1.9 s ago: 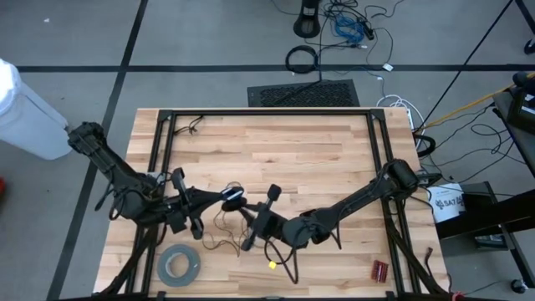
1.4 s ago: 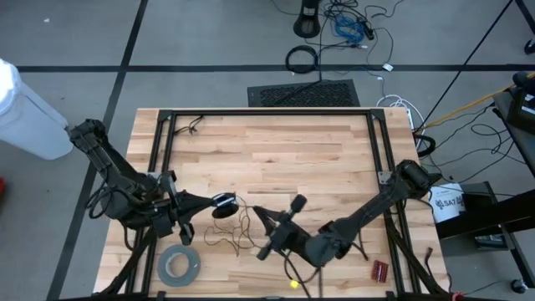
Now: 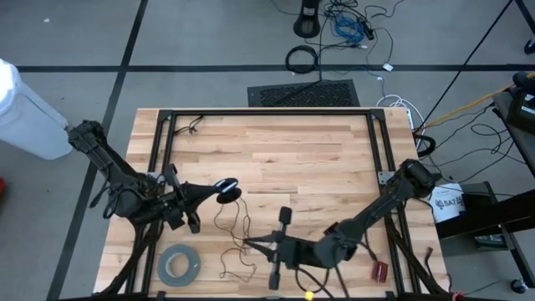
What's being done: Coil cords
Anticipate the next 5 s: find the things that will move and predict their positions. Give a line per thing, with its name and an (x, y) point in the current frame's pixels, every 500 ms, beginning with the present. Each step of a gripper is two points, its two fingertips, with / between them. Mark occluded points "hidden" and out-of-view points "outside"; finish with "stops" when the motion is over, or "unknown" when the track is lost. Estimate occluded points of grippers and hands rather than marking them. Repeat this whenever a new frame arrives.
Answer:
robot's right gripper: (243, 239)/(243, 239) (228, 237)/(228, 237) (229, 237)/(229, 236) (239, 233)/(239, 233) (260, 216)/(260, 213) (248, 218)/(250, 210) (239, 207)/(242, 195) (234, 208)/(237, 197) (235, 201)/(235, 200) (252, 198)/(253, 198) (254, 220)/(254, 220)

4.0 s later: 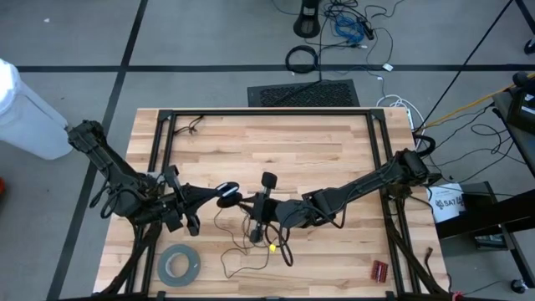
black headphones: (229, 195) (229, 197) (229, 196) (229, 182) (229, 176) (229, 184) (224, 188) (226, 202) (230, 218) (232, 222) (233, 222)
robot's left gripper: (219, 193)/(219, 193) (219, 196)/(219, 196) (220, 193)/(220, 193) (219, 180)/(219, 180) (220, 174)/(220, 174) (220, 183)/(220, 183) (214, 184)/(214, 184) (217, 196)/(217, 196) (223, 215)/(223, 215) stops
robot's right gripper: (235, 201)/(235, 200) (252, 198)/(253, 198) (254, 220)/(254, 220) (247, 235)/(247, 235) (235, 235)/(235, 235) (249, 205)/(249, 205) (272, 193)/(272, 193) (256, 205)/(257, 198) (248, 219)/(247, 210) (240, 223)/(239, 215) (240, 221)/(240, 212)

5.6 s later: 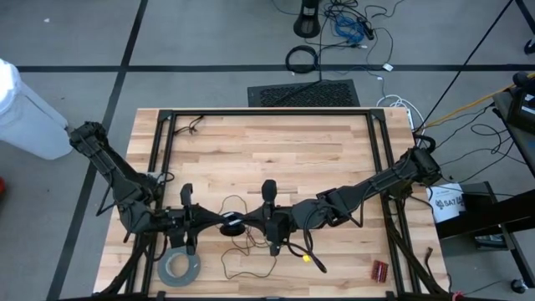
black headphones: (232, 224) (234, 217) (253, 181) (256, 181) (259, 181) (261, 181) (258, 184) (257, 187) (260, 185) (265, 183) (268, 182)
robot's left gripper: (225, 219)/(225, 219) (224, 213)/(225, 218) (223, 199)/(225, 206) (250, 203)/(251, 210) (262, 198)/(265, 210) (269, 202)/(271, 214) (270, 204)/(271, 216) (270, 200)/(272, 212) (277, 207)/(277, 209) (268, 210)/(268, 210) (237, 223)/(237, 223)
robot's right gripper: (239, 218)/(239, 218) (241, 210)/(241, 210) (263, 180)/(263, 180) (269, 174)/(269, 174) (271, 179)/(271, 179) (271, 180)/(271, 180) (269, 183)/(269, 183) (267, 185)/(267, 185) (268, 185)/(268, 185) (275, 183)/(275, 183) (279, 181)/(279, 181)

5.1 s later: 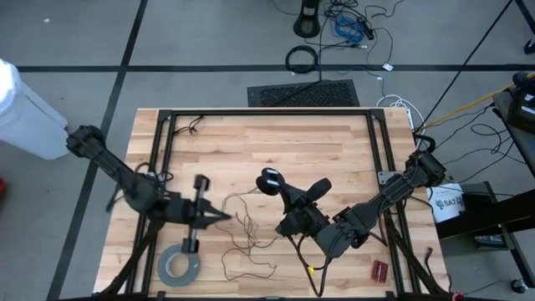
black headphones: (269, 182) (264, 193) (261, 194) (260, 190) (259, 190) (259, 191) (259, 191) (259, 191) (260, 189) (262, 181) (266, 183)
robot's left gripper: (231, 216)/(231, 216) (219, 189)/(219, 189) (224, 198)/(224, 202) (240, 199)/(241, 209) (254, 193)/(258, 202) (261, 194)/(264, 203) (262, 196)/(265, 205) (264, 196)/(267, 205) (266, 204)/(266, 204) (265, 223)/(265, 224) (221, 194)/(221, 195)
robot's right gripper: (279, 182)/(279, 182) (277, 192)/(277, 192) (274, 194)/(274, 194) (270, 188)/(270, 188) (270, 188)/(270, 188) (270, 188)/(270, 188) (270, 189)/(270, 189) (270, 189)/(270, 189) (270, 189)/(270, 189) (272, 181)/(272, 181) (276, 182)/(276, 182)

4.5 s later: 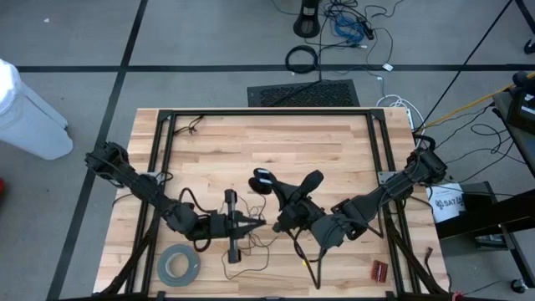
black headphones: (262, 181) (266, 183) (267, 188) (265, 177) (261, 172) (257, 174) (259, 183) (258, 188) (254, 194) (249, 196) (247, 196)
robot's left gripper: (265, 223)/(265, 224) (221, 194)/(221, 195) (202, 182)/(206, 192) (209, 171)/(213, 179) (230, 173)/(232, 182) (233, 168)/(235, 176) (234, 158)/(236, 166) (237, 172)/(237, 180) (237, 181)/(236, 189) (241, 186)/(240, 195) (243, 184)/(242, 193)
robot's right gripper: (272, 181)/(272, 181) (276, 182)/(276, 182) (276, 186)/(276, 186) (277, 181)/(277, 181) (269, 171)/(269, 171) (264, 174)/(264, 174) (264, 179)/(264, 179) (265, 188)/(265, 188) (262, 189)/(262, 189) (256, 192)/(256, 192) (253, 191)/(253, 191)

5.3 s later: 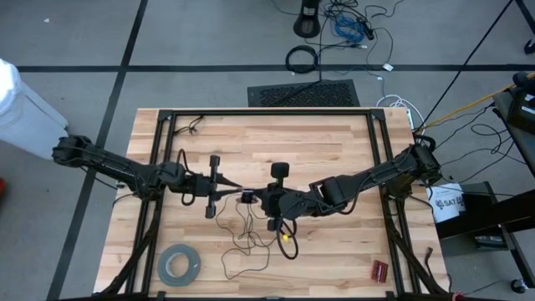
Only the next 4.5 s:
black headphones: (247, 196) (247, 196) (235, 209) (230, 215) (226, 218) (225, 220) (225, 219) (225, 218) (226, 217) (228, 209)
robot's left gripper: (243, 187)/(242, 190) (242, 188)/(242, 189) (229, 203)/(229, 203) (221, 212)/(221, 212) (218, 215)/(218, 215) (218, 215)/(218, 215) (219, 213)/(219, 213) (219, 213)/(219, 213) (219, 213)/(219, 213) (220, 209)/(220, 209)
robot's right gripper: (254, 191)/(254, 191) (254, 192)/(254, 190) (267, 217)/(269, 209) (245, 235)/(247, 227) (239, 221)/(242, 214) (230, 217)/(232, 210) (233, 223)/(233, 223) (234, 228)/(236, 219) (231, 226)/(232, 220) (244, 229)/(244, 229)

